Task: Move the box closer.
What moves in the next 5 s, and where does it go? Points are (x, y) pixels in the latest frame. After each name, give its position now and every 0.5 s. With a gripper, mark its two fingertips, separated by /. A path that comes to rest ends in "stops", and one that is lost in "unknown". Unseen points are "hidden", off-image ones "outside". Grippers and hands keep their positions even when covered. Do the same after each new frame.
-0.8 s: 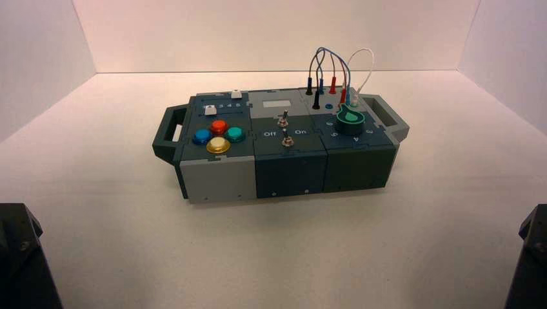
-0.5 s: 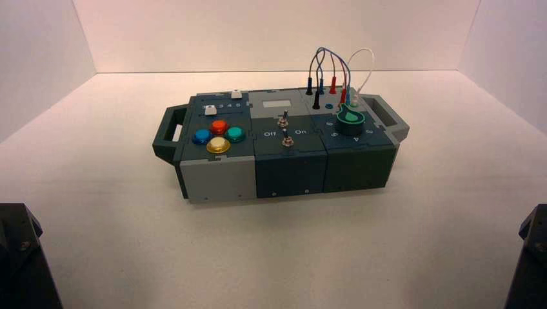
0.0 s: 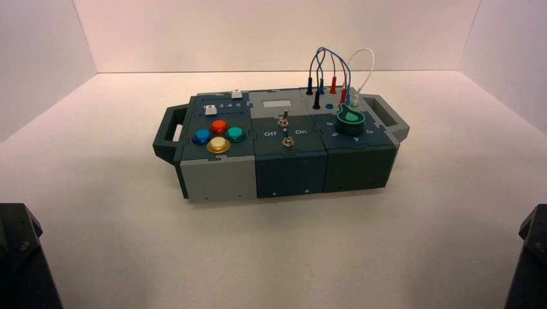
control box with buttons and wires: (281, 142) (281, 142) (281, 142) (281, 142) (281, 142) (284, 148) (286, 158) (288, 164) (289, 169) stops
robot's left gripper: outside (169, 6)/(169, 6) (205, 50)/(205, 50) (233, 70)/(233, 70) (235, 90)/(235, 90) (229, 101)/(229, 101) (226, 109)/(226, 109) (224, 110)/(224, 110) (220, 114)/(220, 114) (221, 101)/(221, 101) (214, 3)/(214, 3)
robot's right gripper: outside outside (328, 52)/(328, 52) (321, 77)/(321, 77) (323, 89)/(323, 88) (330, 101)/(330, 101) (337, 108)/(337, 108) (343, 108)/(343, 108) (346, 112)/(346, 112) (345, 98)/(345, 98) (358, 15)/(359, 15)

